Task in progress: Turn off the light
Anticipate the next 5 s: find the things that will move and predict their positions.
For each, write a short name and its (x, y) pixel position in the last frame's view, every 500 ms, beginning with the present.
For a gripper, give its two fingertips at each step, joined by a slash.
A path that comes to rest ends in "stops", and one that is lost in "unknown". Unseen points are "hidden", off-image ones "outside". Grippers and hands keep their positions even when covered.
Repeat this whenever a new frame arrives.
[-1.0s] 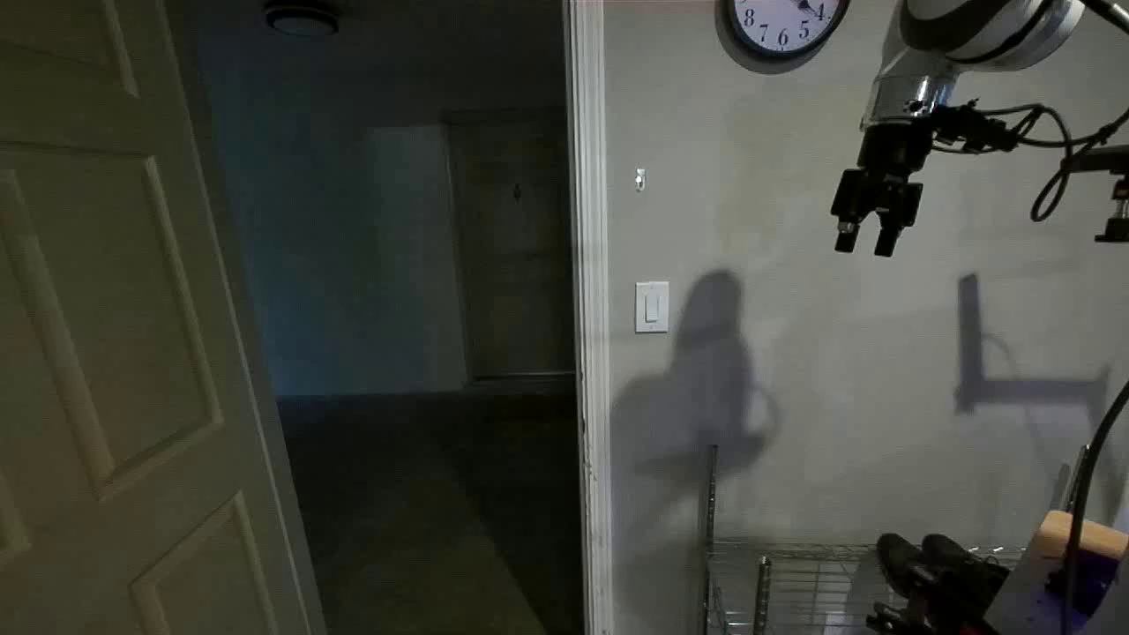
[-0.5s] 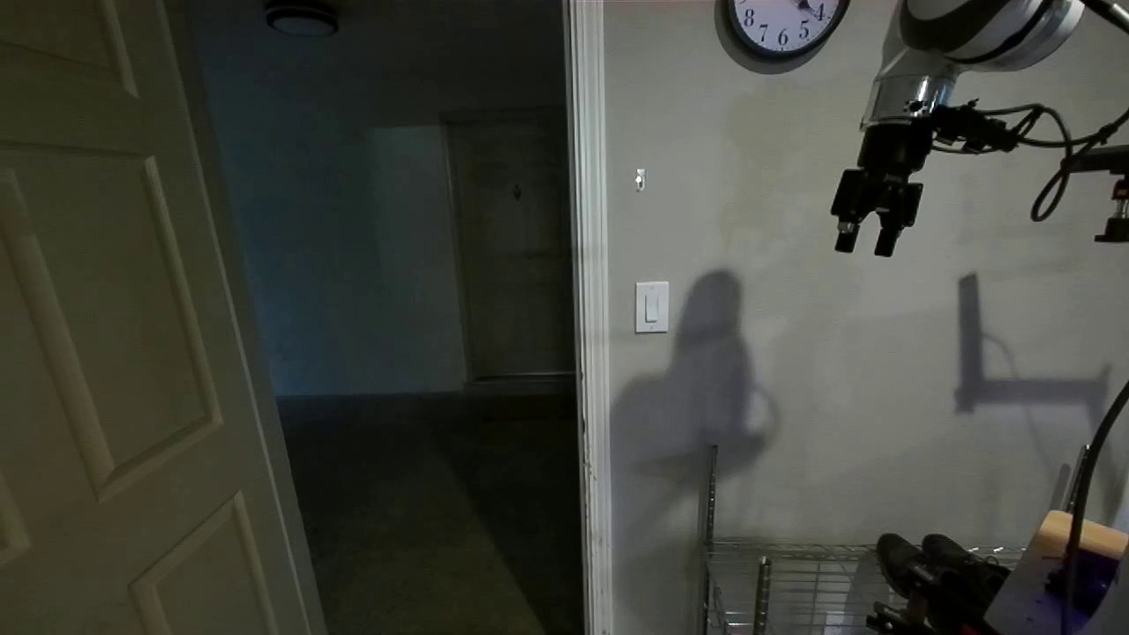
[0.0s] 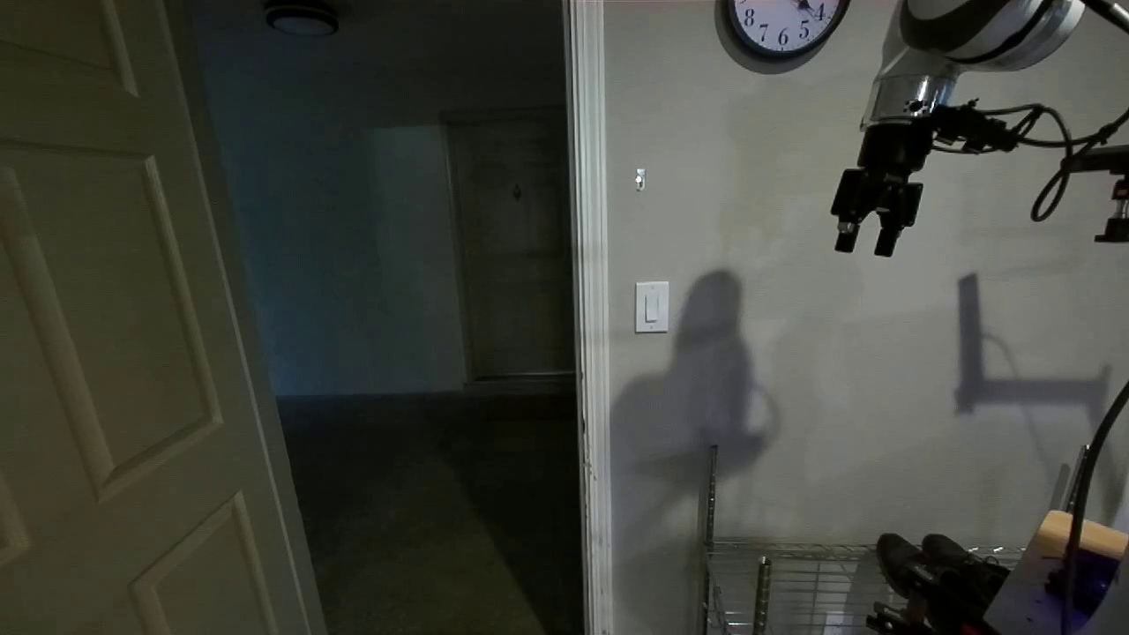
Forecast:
gripper: (882, 257)/(844, 253) (882, 257)/(844, 253) (882, 257)/(844, 253) (879, 263)/(842, 260) (824, 300)/(803, 302) (772, 315)/(769, 316) (741, 312)/(738, 313) (720, 314)/(717, 314) (697, 312)/(696, 312) (686, 319)/(684, 319) (681, 325)/(678, 326)

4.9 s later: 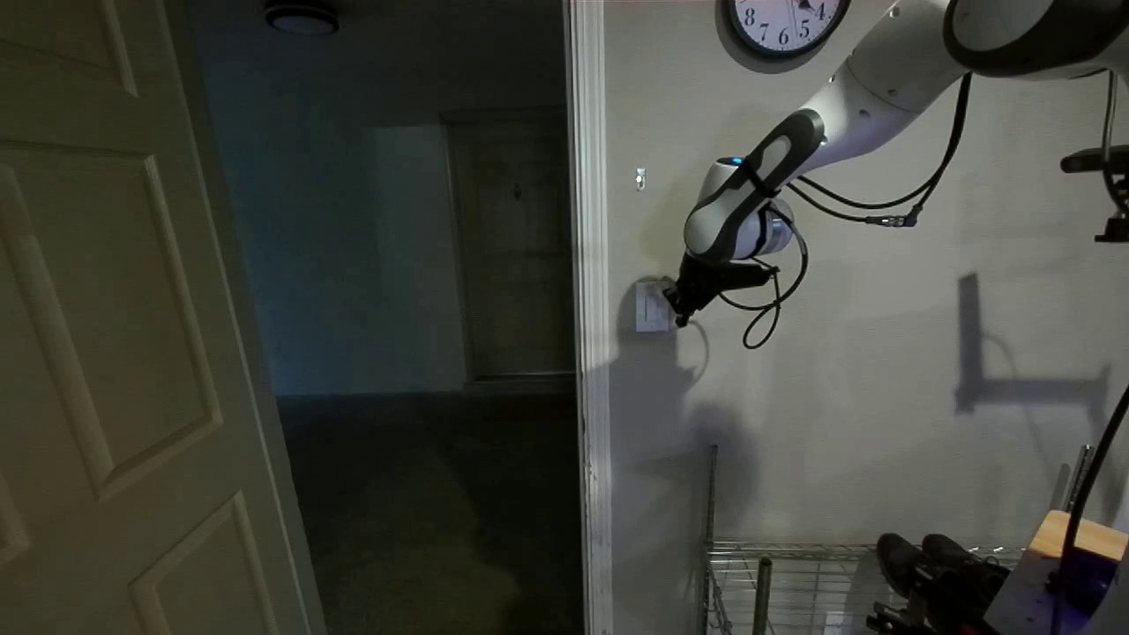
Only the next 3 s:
gripper: (681, 325)/(679, 325) (681, 326)/(678, 326) (668, 327)/(667, 327) (660, 326)/(659, 326) stops

